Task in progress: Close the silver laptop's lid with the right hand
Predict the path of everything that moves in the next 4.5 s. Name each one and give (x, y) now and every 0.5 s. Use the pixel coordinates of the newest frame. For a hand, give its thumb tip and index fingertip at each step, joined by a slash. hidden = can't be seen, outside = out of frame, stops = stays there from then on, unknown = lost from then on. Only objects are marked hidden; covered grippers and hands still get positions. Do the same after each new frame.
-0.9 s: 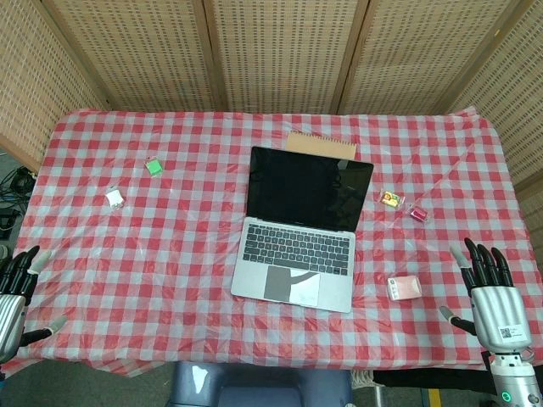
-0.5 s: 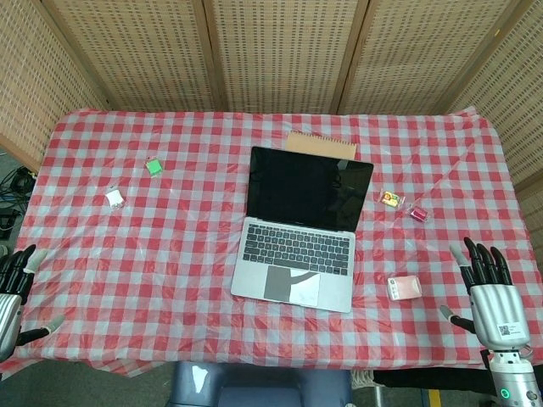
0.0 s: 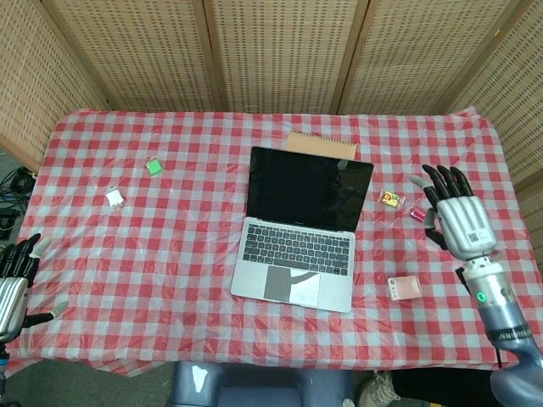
silver laptop: (300, 229) (300, 229) (300, 229) (300, 231) (294, 242) (284, 270) (283, 277) stops
left robot hand: (67, 303)/(49, 238) (69, 298)/(52, 233) (69, 295)/(53, 232) (69, 295)/(54, 231) (71, 296)/(57, 232) (73, 297)/(61, 234) (75, 298)/(63, 235) (76, 299)/(65, 235) stops
right robot hand: (430, 209)/(411, 176) (375, 148)/(358, 132) (360, 162)/(347, 148) (348, 171)/(337, 158) (338, 187)/(323, 178) (325, 231)/(309, 224) (320, 263)/(303, 256) (317, 281)/(302, 279) (318, 293)/(306, 297) (322, 298)/(311, 304)

